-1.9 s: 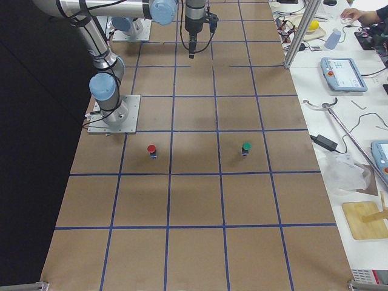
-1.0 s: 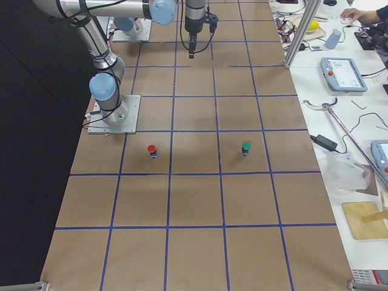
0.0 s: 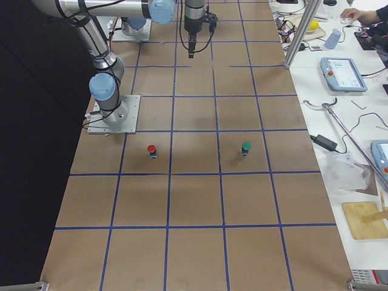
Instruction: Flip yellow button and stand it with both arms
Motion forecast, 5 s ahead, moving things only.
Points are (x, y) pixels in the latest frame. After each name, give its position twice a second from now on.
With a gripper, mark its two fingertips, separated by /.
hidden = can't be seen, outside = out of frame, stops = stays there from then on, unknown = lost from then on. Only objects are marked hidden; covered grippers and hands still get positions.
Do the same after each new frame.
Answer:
robot's left gripper: (204, 0)/(196, 5) (204, 3)/(196, 8) (203, 6)/(196, 9) (201, 6)/(194, 10) (200, 7)/(195, 9) (200, 7)/(197, 8) (197, 13)/(194, 13) (198, 19)/(195, 16) (202, 20)/(200, 15) (207, 19)/(205, 13) (208, 17)/(206, 10)
robot's right gripper: (192, 46)/(191, 58) (192, 46)/(191, 58) (192, 45)/(191, 58) (192, 45)/(191, 58) (192, 45)/(191, 58) (192, 46)/(191, 58) (193, 45)/(192, 58) (195, 45)/(194, 58) (195, 46)/(194, 58) (197, 46)/(195, 58) (202, 38)/(198, 53)

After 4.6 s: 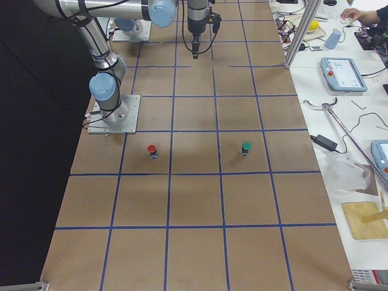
robot's left gripper: (208, 19)/(206, 12) (208, 17)/(206, 10) (206, 18)/(204, 10) (202, 21)/(199, 13) (201, 21)/(199, 13) (201, 21)/(199, 13) (201, 21)/(199, 13) (201, 20)/(199, 12) (202, 23)/(198, 6) (201, 24)/(197, 7) (197, 18)/(192, 8)
robot's right gripper: (197, 45)/(196, 58) (202, 35)/(199, 51) (207, 16)/(201, 35) (213, 3)/(202, 21) (212, 11)/(201, 28) (212, 11)/(202, 27) (214, 11)/(204, 25) (211, 13)/(206, 21) (212, 14)/(207, 21) (216, 20)/(211, 28) (211, 45)/(208, 53)

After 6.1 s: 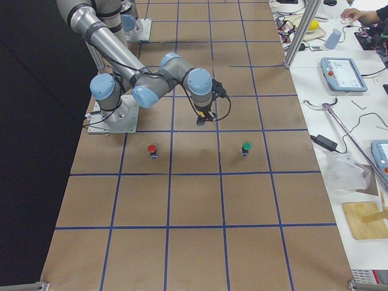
yellow push button: (201, 119) (200, 128) (199, 137) (198, 144) hidden hidden hidden (197, 147) stops
robot's right gripper: (202, 111)/(207, 117) (198, 128)/(205, 132) (195, 137)/(203, 139) (194, 139)/(202, 142) (195, 141)/(202, 143) (194, 141)/(202, 143) (191, 140)/(206, 145) (191, 138)/(207, 147) (192, 124)/(205, 138) (194, 86)/(199, 102) (198, 56)/(197, 70)

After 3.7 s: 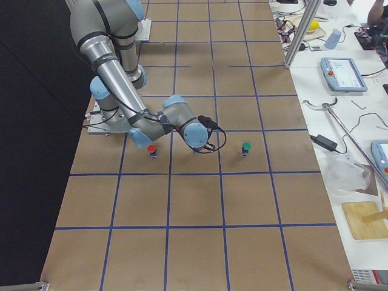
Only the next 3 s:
robot's right gripper: (192, 134)/(206, 146) (192, 106)/(202, 122) (196, 70)/(198, 85) (198, 46)/(195, 59) (195, 40)/(190, 52) (194, 42)/(190, 54) (194, 44)/(190, 56)

